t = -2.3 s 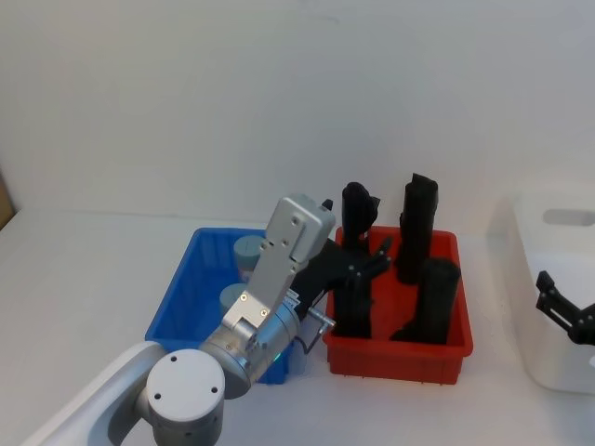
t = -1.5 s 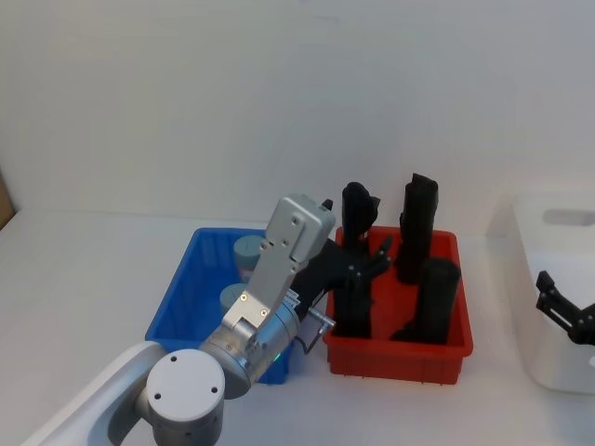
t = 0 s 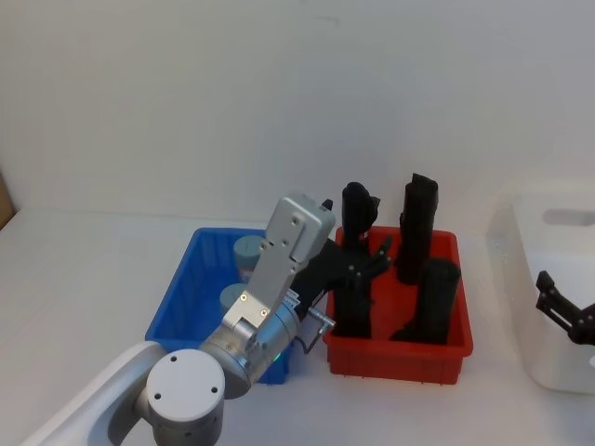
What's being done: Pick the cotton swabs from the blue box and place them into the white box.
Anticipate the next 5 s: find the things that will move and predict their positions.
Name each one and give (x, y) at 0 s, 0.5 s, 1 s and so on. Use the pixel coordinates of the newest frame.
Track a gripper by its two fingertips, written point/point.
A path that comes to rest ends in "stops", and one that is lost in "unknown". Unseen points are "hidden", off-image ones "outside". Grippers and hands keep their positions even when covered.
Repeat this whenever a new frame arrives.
black roll of garbage bags: (435, 303) (435, 303) (435, 303) (435, 303) (435, 303) (435, 303) (435, 303) (436, 303) (437, 299) (440, 293) (466, 246)
robot's right gripper: (541, 278)/outside (541, 278)/outside (540, 278)/outside (515, 297)/(578, 275) (480, 315)/(534, 290) (447, 306)/(496, 284) (421, 296)/(471, 270) (407, 291)/(457, 265) (408, 285)/(444, 266) (417, 278)/(438, 266) (448, 215)/(468, 206)

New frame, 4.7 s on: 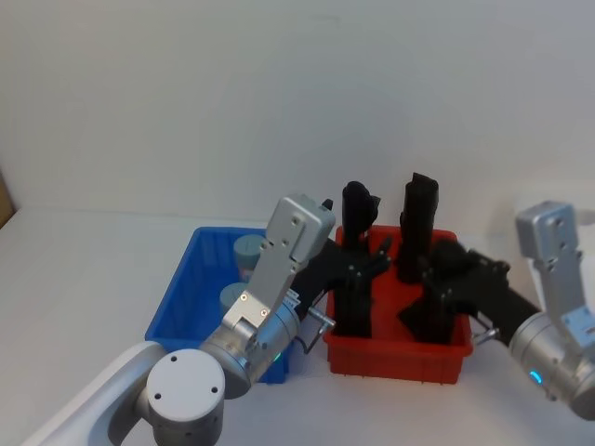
black roll of garbage bags: (441, 291) (482, 216) (570, 170) (593, 217) (593, 304) (593, 331) stops
robot's left gripper: (328, 209)/(385, 244) (328, 209)/(385, 244) (328, 209)/(385, 244) (328, 209)/(385, 244) (328, 209)/(385, 244) (323, 208)/(379, 243) (262, 210)/(321, 239) (196, 242)/(254, 264) (186, 265)/(240, 286) (201, 266)/(252, 288) (215, 274)/(264, 296)
robot's right gripper: (425, 260)/(445, 250) (478, 177)/(499, 169) (573, 119)/outside outside outside outside stops

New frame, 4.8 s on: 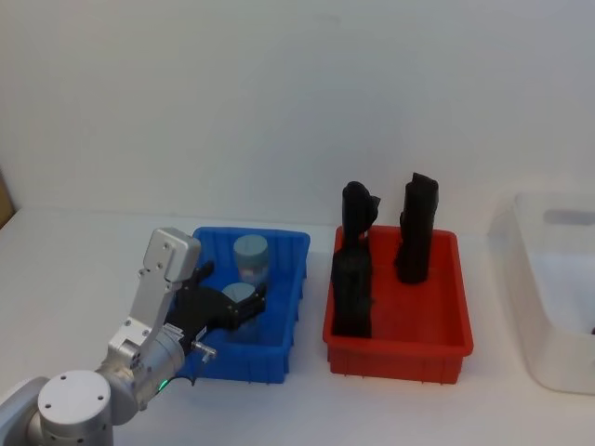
cotton swab jar with light blue lid: (241, 313) (241, 313) (241, 313) (241, 313) (241, 313) (244, 313) (246, 304) (266, 257) (292, 208) (347, 152) (407, 120)
robot's left gripper: (210, 270)/(260, 293) (220, 277)/(268, 299) (217, 282)/(265, 304) (219, 288)/(266, 309) (222, 290)/(266, 310) (228, 293)/(260, 308) (231, 283)/(263, 299) (245, 237)/(279, 255) (276, 180)/(312, 204) (334, 116)/(375, 149) (395, 82)/(438, 123)
robot's right gripper: outside outside outside outside outside outside outside outside (581, 175)/outside (524, 190)/(583, 161) (452, 231)/(500, 185)

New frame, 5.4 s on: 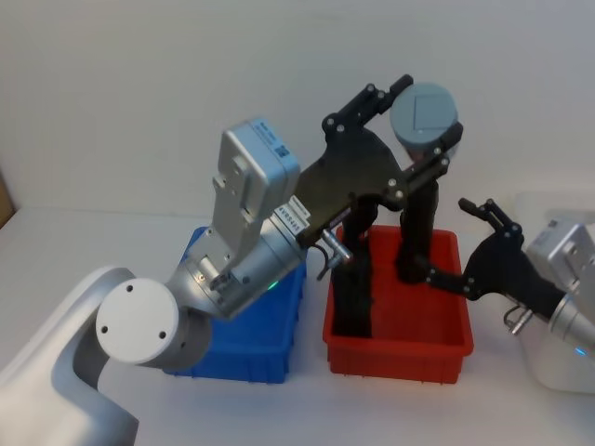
cotton swab jar with light blue lid: (425, 125) (425, 147) (425, 169) (426, 179) (428, 185) (429, 184) (430, 183) (431, 182) (452, 180) (503, 180) (548, 195)
robot's left gripper: (407, 91)/(450, 132) (408, 117)/(448, 157) (409, 139)/(448, 177) (411, 152)/(449, 189) (413, 154)/(451, 190) (414, 154)/(451, 189) (414, 154)/(452, 189) (410, 151)/(456, 194) (404, 147)/(460, 199) stops
robot's right gripper: (420, 258)/(461, 205) (408, 261)/(448, 206) (411, 246)/(455, 190) (416, 225)/(464, 169) (414, 219)/(462, 162) (411, 219)/(455, 166) (416, 211)/(446, 175) (416, 211)/(446, 175) (432, 208)/(463, 174) (489, 202)/(524, 175) (548, 210)/(586, 194)

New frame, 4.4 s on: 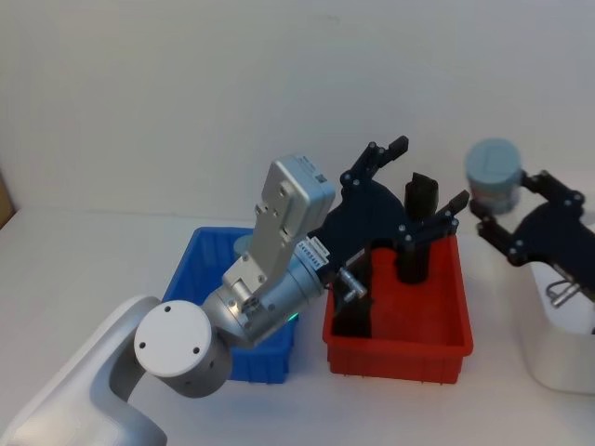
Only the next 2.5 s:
cotton swab jar with light blue lid: (494, 177) (539, 192) (585, 207) hidden (575, 293) (561, 292)
robot's right gripper: (476, 203)/(510, 174) (540, 207)/(578, 189) (580, 230)/outside (593, 233)/outside (589, 214)/outside (586, 209)/outside

